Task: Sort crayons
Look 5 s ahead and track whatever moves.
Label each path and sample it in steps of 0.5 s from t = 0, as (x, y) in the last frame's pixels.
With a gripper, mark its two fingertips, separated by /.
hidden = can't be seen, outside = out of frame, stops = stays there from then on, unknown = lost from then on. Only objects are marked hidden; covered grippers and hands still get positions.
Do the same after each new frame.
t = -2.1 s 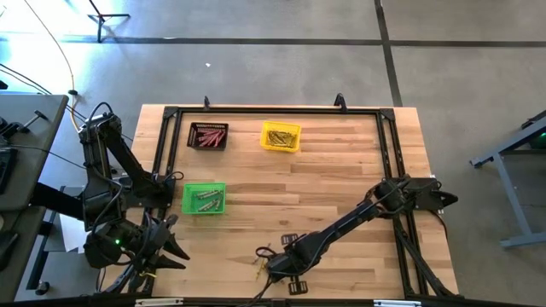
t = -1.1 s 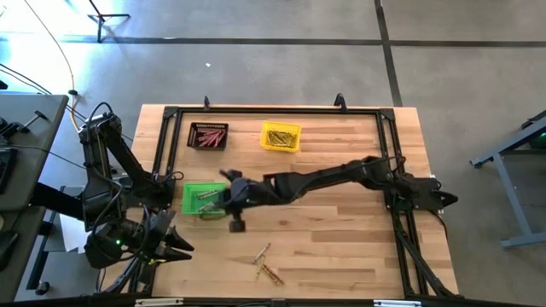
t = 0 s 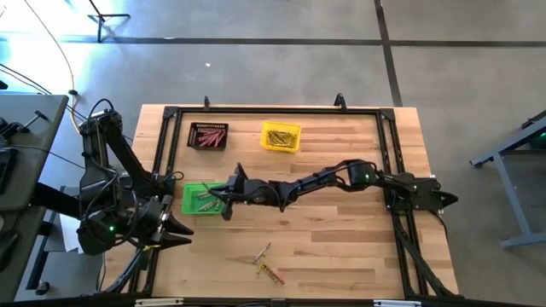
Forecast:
gray crayon: (262, 253) (262, 253) (262, 253) (262, 253) (262, 253) (262, 253) hidden hidden hidden hidden (211, 194)
robot's left gripper: (194, 234)/(192, 240) (193, 235)/(192, 241) (192, 239)/(190, 245) (192, 239)/(190, 245) (192, 239)/(190, 245) (192, 239)/(190, 245) (192, 239)/(190, 245) (192, 239)/(190, 245) (192, 237)/(190, 243) (194, 228)/(192, 235) (195, 212)/(195, 218)
robot's right gripper: (209, 190)/(209, 190) (206, 190)/(208, 187) (247, 228)/(248, 223) (264, 254)/(261, 249) (263, 248)/(261, 244) (267, 249)/(264, 245) (268, 249)/(267, 247) (264, 246)/(264, 246) (234, 228)/(234, 228) (207, 196)/(207, 196) (213, 194)/(213, 193)

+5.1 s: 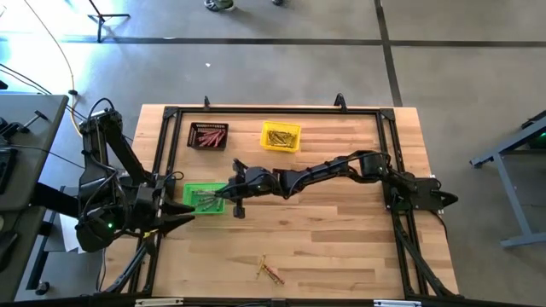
robot's left gripper: (195, 210)/(195, 216) (194, 203)/(194, 209) (194, 202)/(194, 208) (196, 208)/(196, 213) (221, 211)/(221, 216) (236, 218)/(237, 223) (250, 242)/(252, 247) (260, 251)/(262, 254) (262, 253)/(264, 256) (259, 256)/(264, 261) (258, 254)/(264, 260)
robot's right gripper: (215, 193)/(215, 193) (215, 189)/(215, 189) (215, 189)/(216, 185) (215, 192)/(216, 187) (266, 207)/(267, 203) (301, 232)/(304, 227) (321, 241)/(323, 236) (342, 229)/(342, 223) stops

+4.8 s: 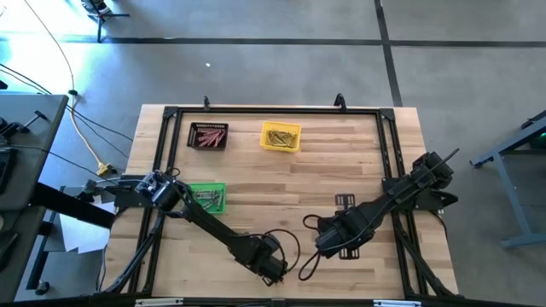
yellow crayon: (260, 267) hidden hidden hidden hidden hidden hidden hidden hidden (275, 136) hidden
robot's left gripper: (258, 256)/(264, 263) (256, 246)/(262, 252) (257, 249)/(258, 251) (252, 250)/(257, 255) (244, 265)/(251, 269) (246, 269)/(247, 269) (251, 257)/(251, 257) (274, 200)/(274, 200) (286, 146)/(286, 146) (282, 127)/(283, 127) (278, 135)/(280, 138)
robot's right gripper: (343, 228)/(343, 223) (342, 228)/(342, 223) (342, 227)/(342, 222) (342, 227)/(341, 222) (341, 226)/(341, 221) (341, 226)/(341, 221) (345, 226)/(345, 220) (344, 217)/(344, 211) (336, 177)/(337, 172) (334, 158)/(337, 154) (334, 159)/(336, 154)

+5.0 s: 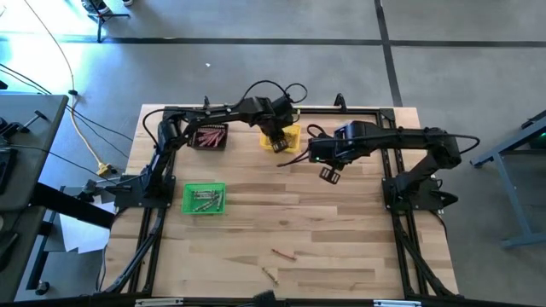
robot's left gripper: (278, 135)/(280, 138) (261, 190)/(261, 193) (253, 233)/(253, 237) (238, 235)/(239, 239) (225, 242)/(226, 247) (221, 245)/(222, 250) (221, 246)/(222, 250) (221, 243)/(222, 248) stops
robot's right gripper: (334, 159)/(336, 154) (331, 170)/(334, 166) (318, 209)/(320, 204) (290, 233)/(292, 229) (286, 253)/(288, 249) (287, 262)/(288, 258) (287, 263)/(288, 258) (286, 253)/(286, 249) (291, 248)/(291, 243) (287, 249)/(287, 244) (289, 252)/(289, 250)

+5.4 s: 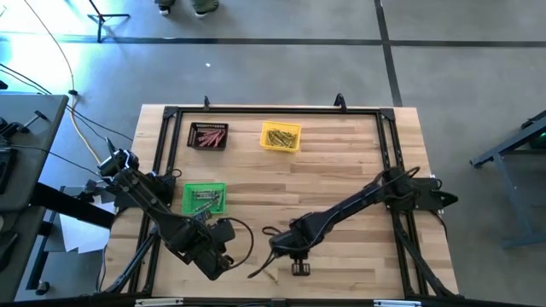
red crayon: hidden hidden hidden (317, 194) (317, 186) (317, 183) (316, 179) (314, 177) stops
robot's left gripper: (221, 239)/(223, 243) (231, 231)/(233, 235) (275, 207)/(277, 211) (310, 204)/(311, 208) (311, 185)/(311, 189) (311, 178)/(313, 187) (314, 175)/(316, 186) (312, 167)/(315, 178) (312, 169)/(316, 179) stops
robot's right gripper: (294, 254)/(294, 254) (315, 237)/(315, 236) (318, 200)/(318, 200) (316, 197)/(316, 196) (317, 189)/(317, 189) (317, 189)/(317, 189) (314, 182)/(315, 181) (313, 181)/(313, 181) stops

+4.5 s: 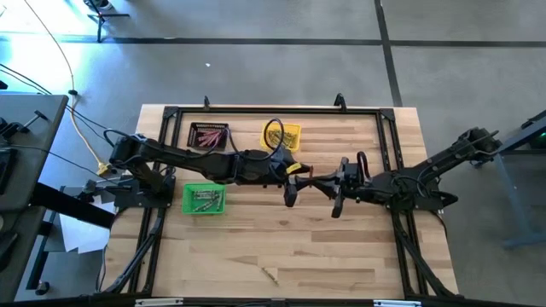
red crayon: (311, 176) (311, 176) hidden hidden hidden hidden (213, 136) stops
robot's left gripper: (313, 169)/(317, 178) (315, 171)/(316, 174) (313, 172)/(313, 172) (238, 126)/(238, 126) (211, 123)/(211, 124) (201, 123)/(205, 124) (235, 164)/(235, 166) (235, 206)/(233, 208) (218, 226)/(212, 228) (202, 240)/(195, 243) (194, 248)/(186, 252)
robot's right gripper: (310, 179)/(310, 179) (310, 180)/(310, 180) (310, 183)/(311, 177) (319, 184)/(319, 178) (319, 176)/(322, 171) (319, 167)/(322, 162) (305, 187)/(308, 183) (284, 232)/(287, 226) (277, 261)/(281, 256) (267, 272)/(272, 267) (273, 280)/(277, 276)

